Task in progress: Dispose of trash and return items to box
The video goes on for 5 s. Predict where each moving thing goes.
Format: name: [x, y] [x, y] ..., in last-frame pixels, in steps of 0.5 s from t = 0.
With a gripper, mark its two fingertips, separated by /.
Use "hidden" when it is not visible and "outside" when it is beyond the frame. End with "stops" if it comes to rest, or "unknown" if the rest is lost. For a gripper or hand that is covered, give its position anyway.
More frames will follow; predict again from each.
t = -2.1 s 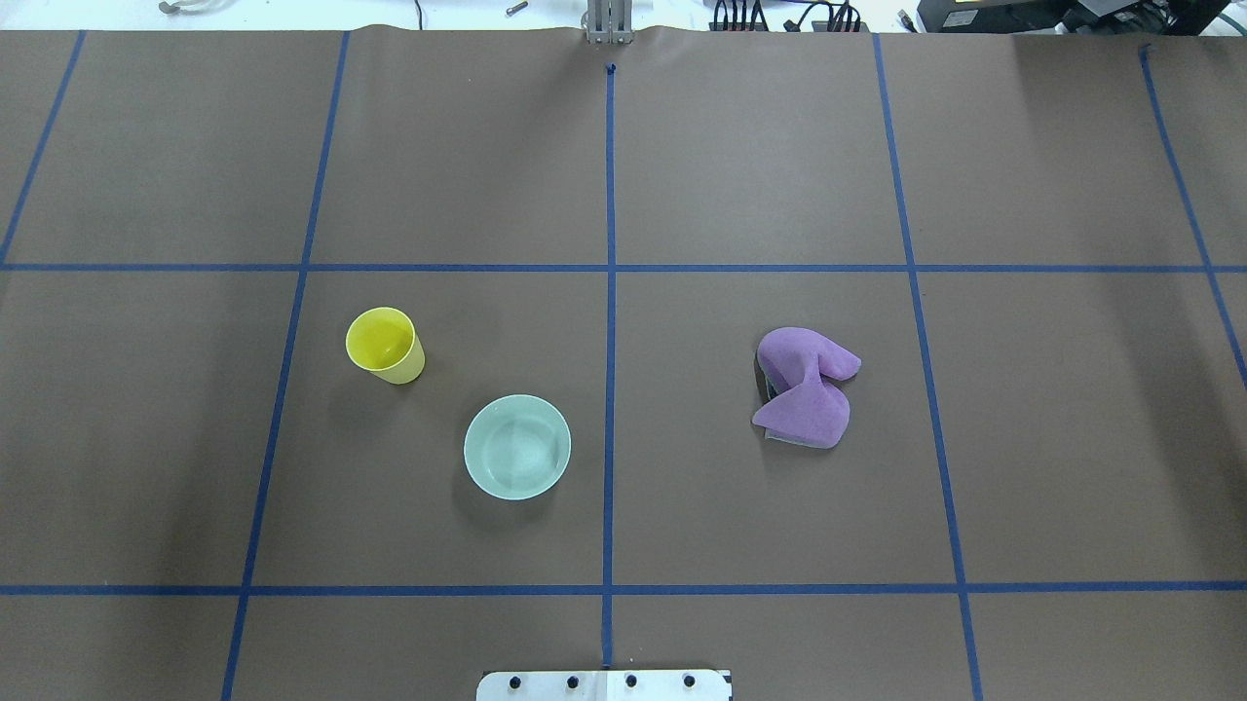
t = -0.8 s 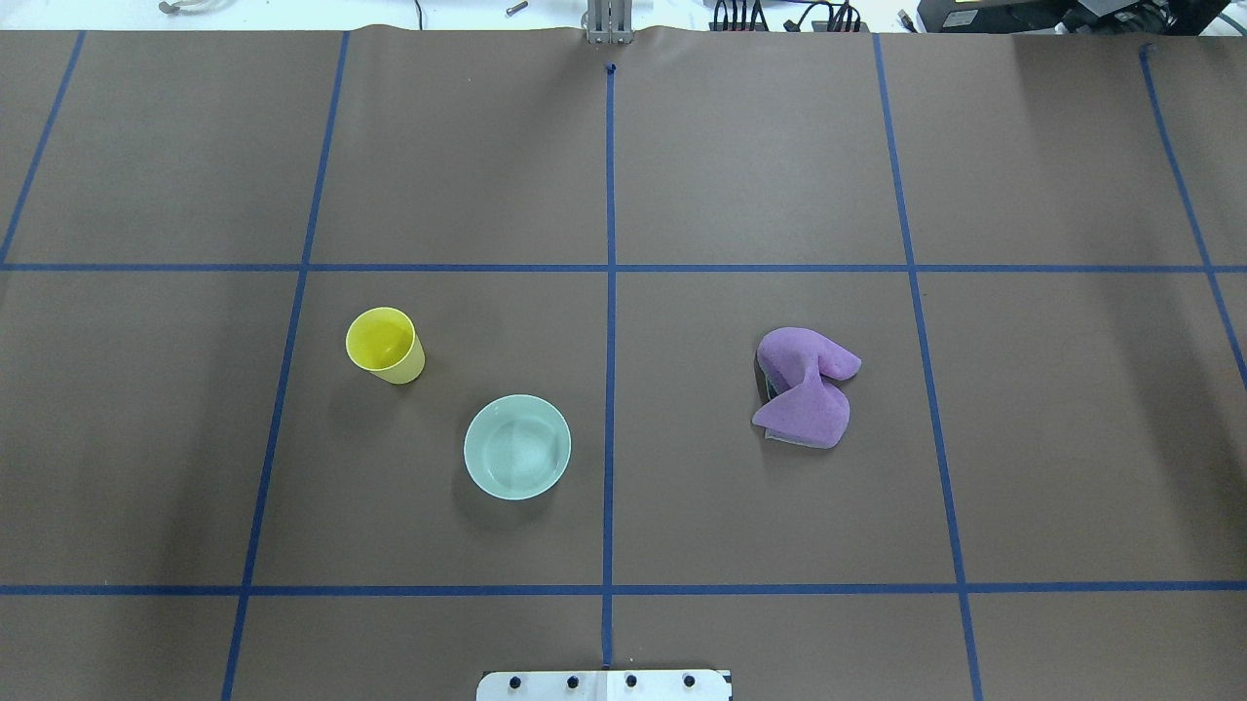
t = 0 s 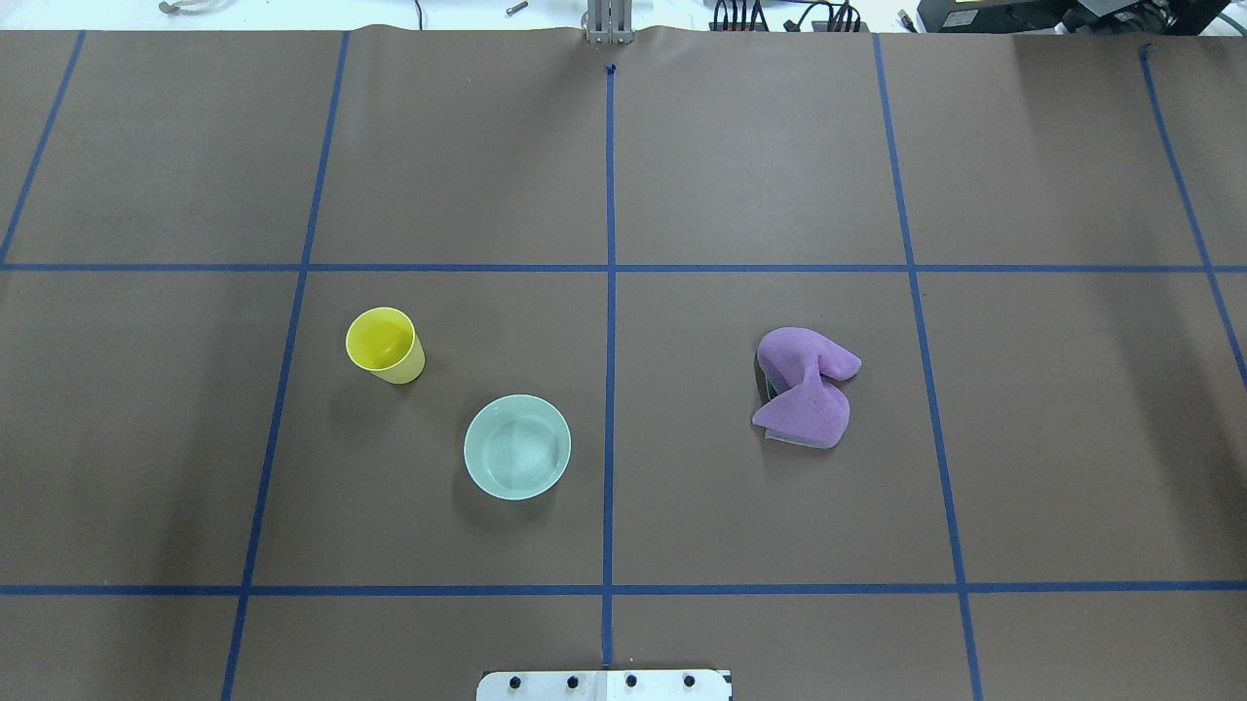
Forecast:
robot's left gripper: outside outside outside outside outside outside outside outside/[39, 206] [162, 288]/[240, 274] [268, 330]/[343, 313] [314, 336]/[380, 322]

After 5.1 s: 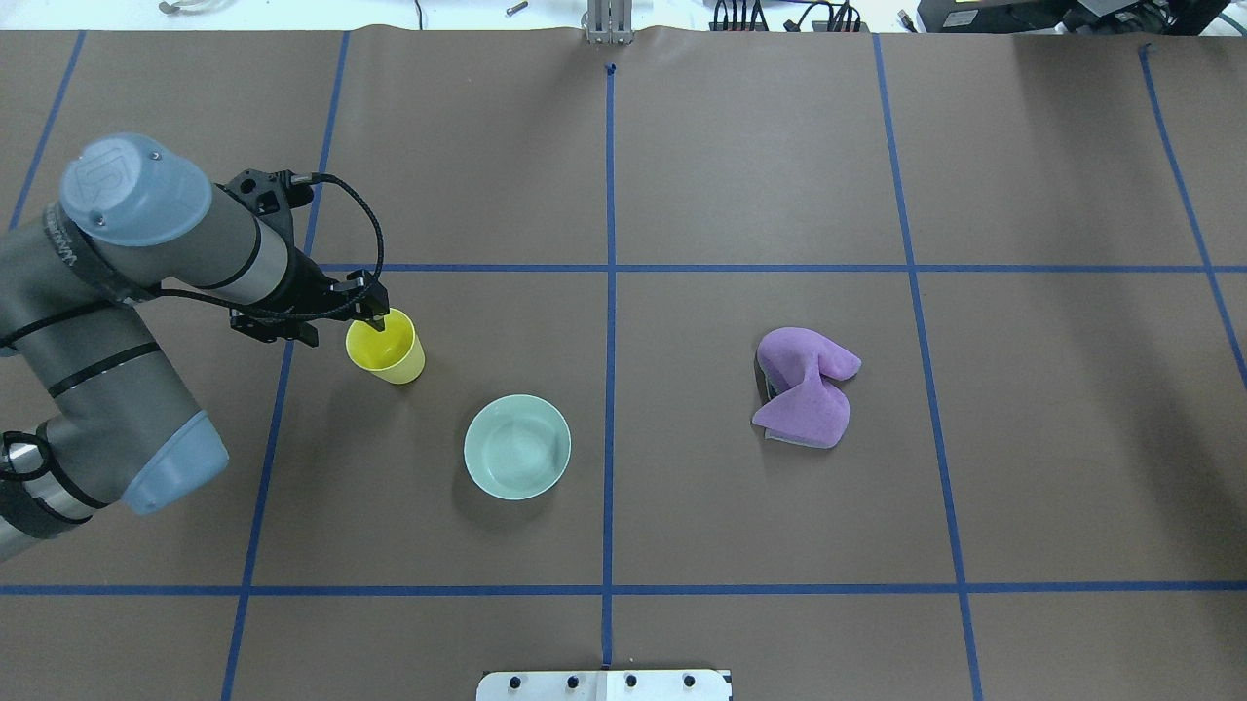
yellow cup: [386, 345] [388, 344] [395, 340] [346, 304] [173, 201] [2, 152] hidden hidden hidden hidden hidden
robot's left gripper: [316, 337]/[381, 323] [337, 348]/[386, 337] [370, 348]/[373, 347] [312, 313]/[314, 313] [137, 203]/[140, 203] outside outside outside outside outside outside
robot's right gripper: outside outside outside outside [1212, 229]/outside [1013, 225]/[1092, 234] [891, 257]/[971, 264] [867, 283]/[946, 286] [861, 292]/[941, 293] stops

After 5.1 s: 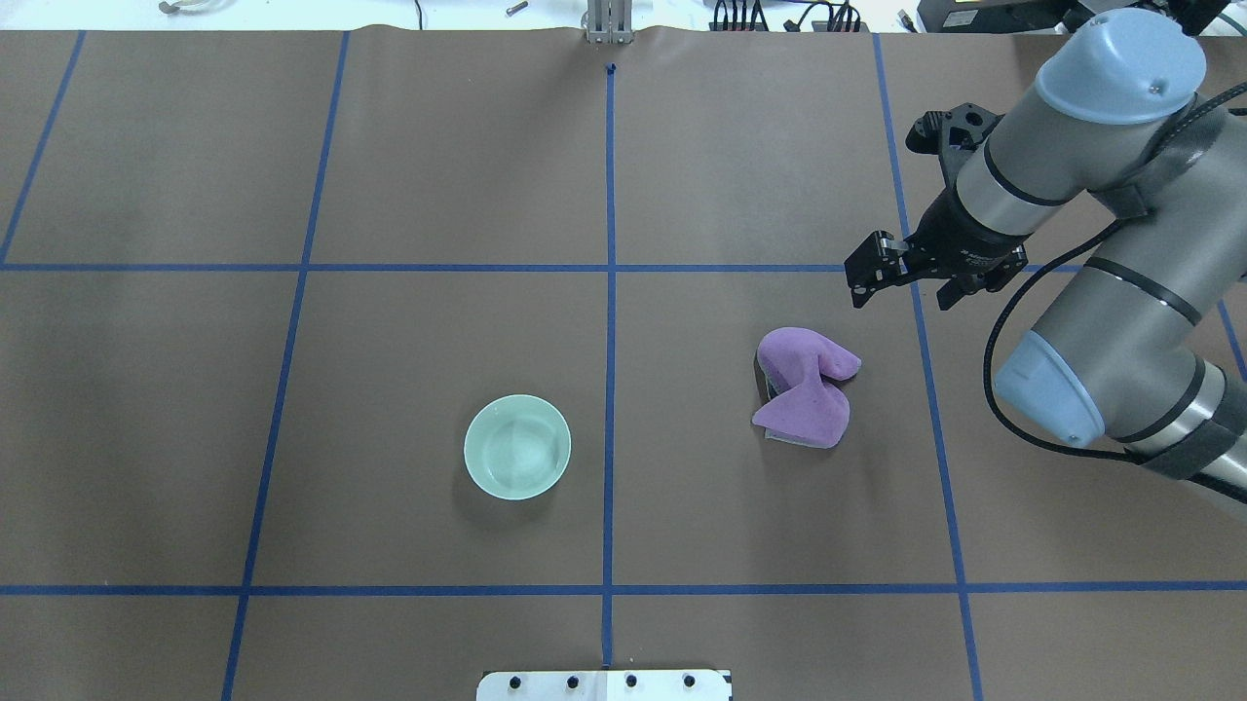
purple cloth: [805, 388] [805, 388] [805, 388] [805, 388] [805, 388] [805, 388] [792, 390] [813, 347] [853, 284] [954, 249] [1029, 249]
robot's left gripper: outside outside outside outside outside outside outside outside/[75, 193] [231, 287]/[311, 259] [361, 395]/[438, 371] [418, 464]/[490, 441]
robot's right gripper: [859, 301]/[938, 302] [857, 304]/[936, 305] [852, 315]/[930, 315] [836, 331]/[913, 328] [798, 340]/[869, 338] [778, 354]/[845, 357] [759, 380]/[819, 386] [798, 334]/[803, 334] [870, 252]/[874, 253] [977, 218]/[980, 219] [1054, 221]/[1057, 221]

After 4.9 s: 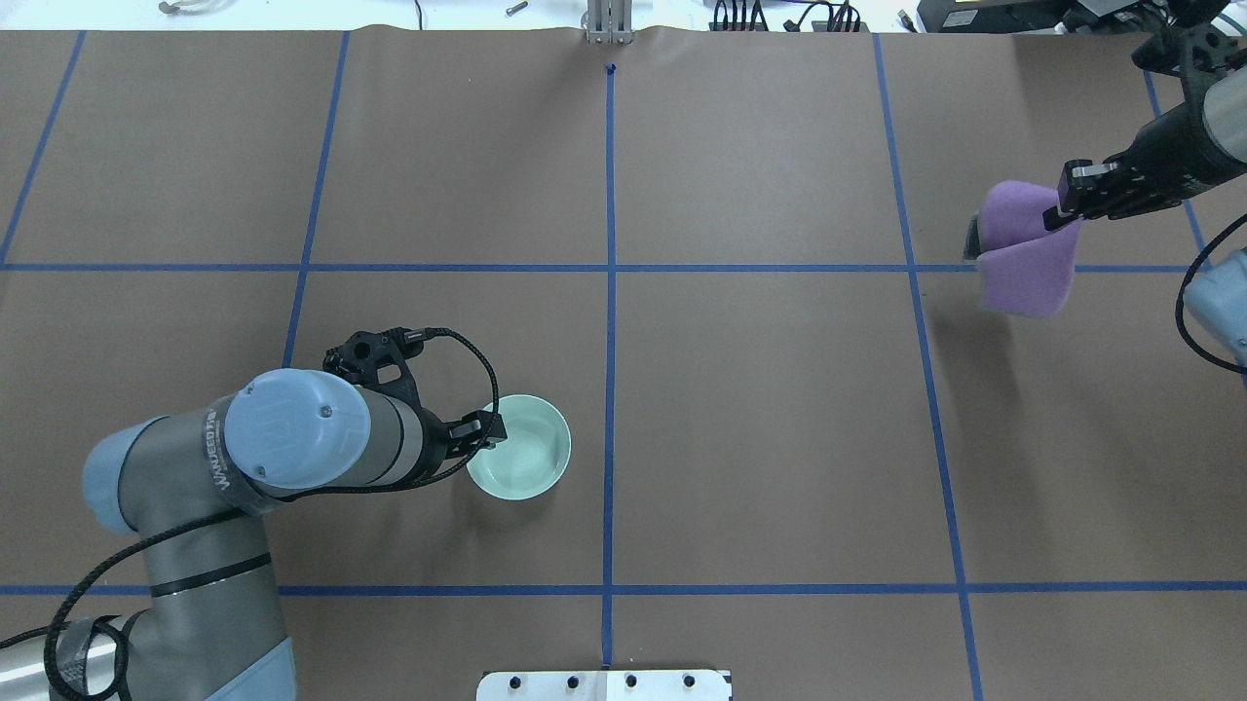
mint green bowl: [516, 446] [518, 446] [519, 440] [457, 363] [367, 278] [212, 199] hidden hidden hidden hidden hidden
purple cloth: [1025, 249] [1052, 248] [1078, 253] [1160, 272] [1228, 288] hidden hidden hidden hidden hidden hidden
robot's left gripper: [414, 459]/[487, 436] [443, 469]/[505, 449] [484, 462]/[487, 461] [469, 429]/[471, 428] [333, 301]/[335, 300] [76, 186]/[78, 186] outside outside outside outside outside
robot's right gripper: [1047, 221]/[1050, 222] [1077, 219]/[1080, 220] [1104, 224]/[1107, 224] [1164, 248]/[1168, 248] outside outside outside outside outside outside outside

